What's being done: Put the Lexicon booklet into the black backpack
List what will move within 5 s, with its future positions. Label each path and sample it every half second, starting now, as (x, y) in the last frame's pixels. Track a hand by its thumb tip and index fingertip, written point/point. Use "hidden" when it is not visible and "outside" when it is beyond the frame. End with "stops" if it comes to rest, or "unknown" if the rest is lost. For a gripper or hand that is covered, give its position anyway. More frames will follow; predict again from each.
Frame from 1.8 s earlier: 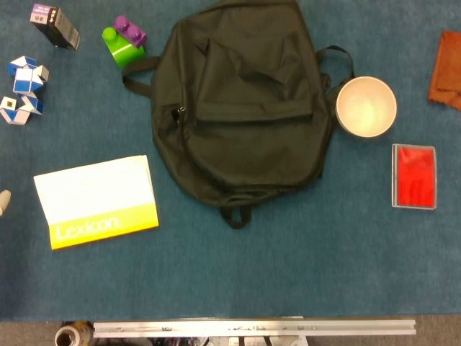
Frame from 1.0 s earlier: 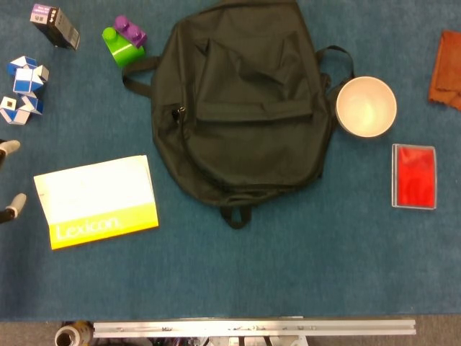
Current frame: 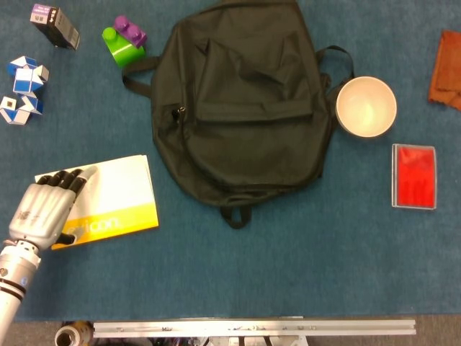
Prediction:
white and yellow Lexicon booklet: (98, 202) (98, 202) (99, 201) (101, 201) (100, 194) (99, 182) (99, 160) (98, 136) (94, 123) (84, 110) (93, 121)
left robot hand: (81, 231)/(95, 169) (84, 236)/(94, 172) (89, 245)/(97, 181) (91, 244)/(97, 181) (90, 235)/(95, 174) (86, 221)/(90, 162) (80, 192)/(82, 142) (85, 164)/(90, 133) (78, 146)/(77, 127) (71, 132)/(67, 118) (74, 146)/(72, 132)

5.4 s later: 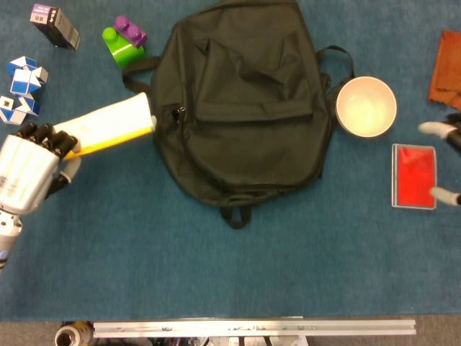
white and yellow Lexicon booklet: (100, 129) (111, 144) (107, 144) (107, 145) (108, 144) (106, 142) (109, 142) (126, 147) (158, 151) (198, 154) (223, 153)
left robot hand: (77, 158)/(76, 144) (86, 172)/(87, 160) (83, 174)/(84, 161) (84, 173)/(85, 161) (84, 171)/(85, 160) (82, 171)/(83, 159) (86, 171)/(86, 159) (104, 177)/(105, 164) (141, 183)/(144, 171) (177, 179)/(182, 168) (202, 175)/(208, 164)
right robot hand: (432, 191)/(421, 128) (348, 199)/(322, 145) (296, 192)/(267, 145) (280, 190)/(248, 143) (274, 171)/(245, 120) (268, 153)/(243, 109) (254, 134)/(242, 114) (246, 103)/(238, 82) (239, 77)/(233, 57) (231, 65)/(226, 46) (230, 59)/(226, 42)

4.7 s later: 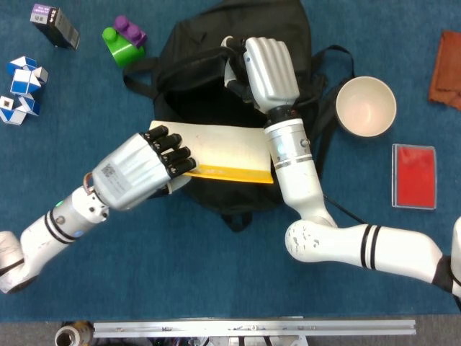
white and yellow Lexicon booklet: (212, 152) (230, 153) (246, 147) (243, 134) (240, 127) (247, 127) (243, 111) (240, 115) (256, 118) (252, 113) (250, 110)
left robot hand: (189, 177)/(194, 165) (211, 174)/(217, 164) (231, 168)/(237, 156) (229, 156)/(235, 145) (228, 151)/(233, 139) (241, 148)/(249, 136) (238, 137)/(244, 124) (238, 147)/(246, 132) (253, 151)/(262, 140) (247, 144)/(254, 132) (243, 139)/(250, 127)
right robot hand: (228, 61)/(224, 43) (232, 57)/(227, 40) (233, 53)/(228, 37) (231, 53)/(227, 37) (232, 53)/(228, 35) (233, 50)/(229, 34) (233, 52)/(230, 35) (231, 53)/(228, 35) (230, 54)/(227, 37) (228, 57)/(225, 40) (226, 58)/(223, 41)

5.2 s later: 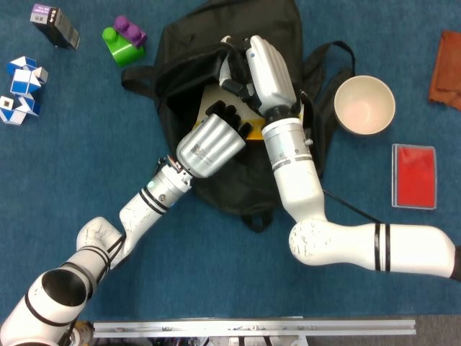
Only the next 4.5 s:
white and yellow Lexicon booklet: (250, 110) (250, 107) (244, 111) (237, 118) (235, 122) (234, 125) (233, 127) stops
black backpack: (238, 105) (240, 105) (240, 105) (239, 105) (239, 106) (240, 107) (243, 107) (247, 108) stops
left robot hand: (243, 138)/(250, 125) (245, 135)/(253, 122) (236, 135)/(243, 119) (224, 143)/(229, 115) (202, 152)/(207, 121) (163, 160)/(170, 125) (123, 158)/(130, 117) (111, 152)/(115, 109) (99, 147)/(102, 102) (75, 147)/(73, 102)
right robot hand: (225, 58)/(223, 41) (226, 58)/(223, 41) (229, 56)/(226, 39) (231, 55)/(229, 37) (234, 57)/(231, 39) (240, 62)/(236, 47) (244, 95)/(234, 67) (249, 152)/(230, 79) (257, 162)/(239, 79) (357, 125)/(353, 59)

